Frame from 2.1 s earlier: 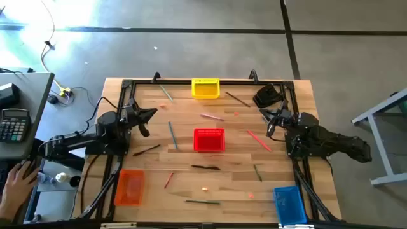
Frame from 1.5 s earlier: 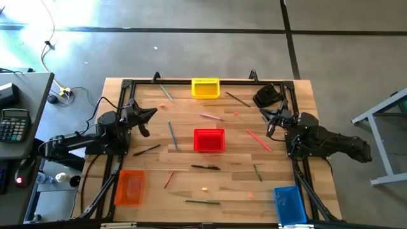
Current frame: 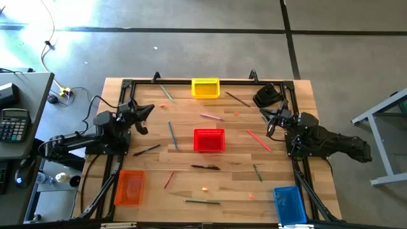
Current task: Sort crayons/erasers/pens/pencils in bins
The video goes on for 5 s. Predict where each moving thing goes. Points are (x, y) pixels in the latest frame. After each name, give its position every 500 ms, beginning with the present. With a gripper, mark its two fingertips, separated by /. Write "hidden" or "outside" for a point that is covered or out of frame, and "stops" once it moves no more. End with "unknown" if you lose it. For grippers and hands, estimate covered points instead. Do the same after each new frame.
robot's left gripper: (154, 105)/(154, 106) (154, 107)/(154, 107) (170, 108)/(170, 108) (169, 119)/(169, 119) (172, 130)/(176, 130) (165, 131)/(171, 132) (170, 129)/(175, 129) (167, 131)/(173, 132) (168, 134)/(173, 134) (168, 135)/(169, 135) (168, 134)/(169, 135)

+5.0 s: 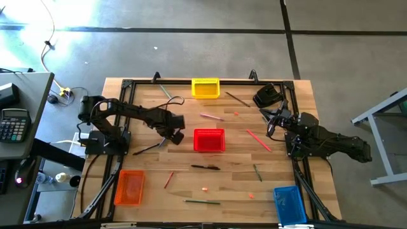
blue pencil: (169, 135) (175, 129) (189, 127) (204, 131) (213, 132) (213, 132) (214, 134) (214, 135) stops
robot's left gripper: (168, 134)/(169, 135) (173, 128)/(173, 128) (191, 127)/(192, 127) (211, 130)/(212, 131) (212, 132)/(212, 132) (212, 131)/(212, 132) (213, 133)/(214, 134) (213, 134)/(214, 135) (213, 135)/(213, 136) stops

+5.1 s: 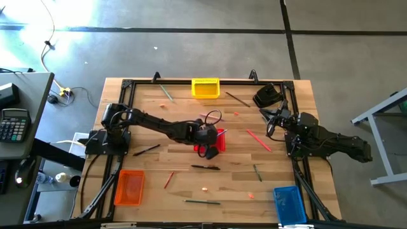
robot's left gripper: (213, 138)/(213, 138) (212, 139)/(212, 139) (207, 135)/(209, 138) (216, 129)/(216, 129) (222, 132)/(222, 132) (223, 140)/(223, 141) (224, 138)/(224, 139) (217, 127)/(217, 127) (202, 133)/(202, 133) (191, 126)/(191, 126) (183, 116)/(183, 116)

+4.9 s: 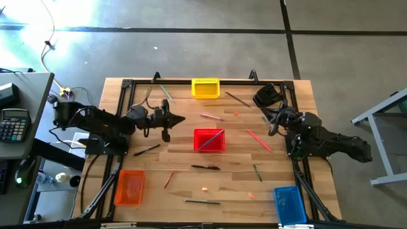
grey crayon: (267, 123) (267, 123) (267, 123) (267, 123) (267, 123) (267, 123) (265, 125) (265, 130) (262, 139) hidden hidden
robot's left gripper: (185, 118)/(185, 118) (181, 110)/(181, 110) stops
robot's right gripper: (261, 108)/(261, 108) (261, 101)/(261, 101) (259, 109)/(259, 109) (261, 119)/(266, 117) (262, 121)/(266, 119) (262, 123)/(264, 122) (261, 123)/(262, 123) (261, 128)/(263, 127) (259, 137)/(260, 137) (259, 158)/(260, 158) (280, 179)/(281, 179)

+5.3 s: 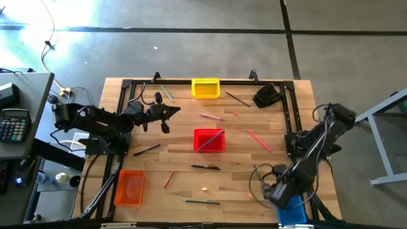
robot's left gripper: (181, 109)/(181, 109) (181, 108)/(181, 108) (181, 108)/(181, 108) (181, 108)/(181, 108) (182, 107)/(182, 107) (185, 107)/(185, 107) (187, 109)/(187, 109) (182, 109)/(182, 109) (172, 110)/(172, 111) (170, 109)/(171, 112) (170, 105)/(171, 108)
robot's right gripper: (281, 195)/(283, 195) (286, 200)/(287, 199) (283, 197)/(284, 197) (284, 205)/(288, 203) (268, 182)/(268, 182) (239, 150)/(239, 150) (229, 121)/(229, 121) (230, 111)/(230, 111) stops

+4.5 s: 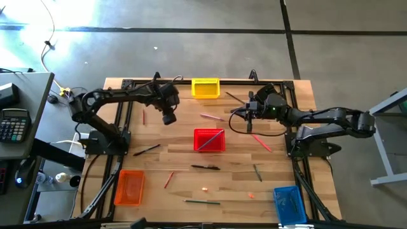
robot's left gripper: (170, 109)/(171, 112) (170, 105)/(171, 108) (163, 104)/(164, 109) (162, 104)/(163, 108) (162, 105)/(162, 106) (170, 106)/(170, 106) (167, 126)/(167, 126) (151, 157)/(151, 157) (131, 175)/(131, 175) (128, 182)/(128, 182) (130, 189)/(130, 189)

